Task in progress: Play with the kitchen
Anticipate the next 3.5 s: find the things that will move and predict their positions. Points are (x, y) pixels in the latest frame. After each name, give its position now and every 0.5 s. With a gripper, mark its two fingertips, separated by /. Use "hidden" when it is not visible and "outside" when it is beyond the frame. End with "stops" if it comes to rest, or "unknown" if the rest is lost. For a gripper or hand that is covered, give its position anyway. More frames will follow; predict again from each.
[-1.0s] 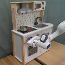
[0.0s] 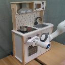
gripper: (28, 38)/(28, 38) (28, 38)/(28, 38) (28, 38)/(28, 38) (28, 38)/(28, 38) (28, 38)/(28, 38) (29, 38)/(29, 38) (29, 38)/(29, 38) (28, 37)/(29, 39)

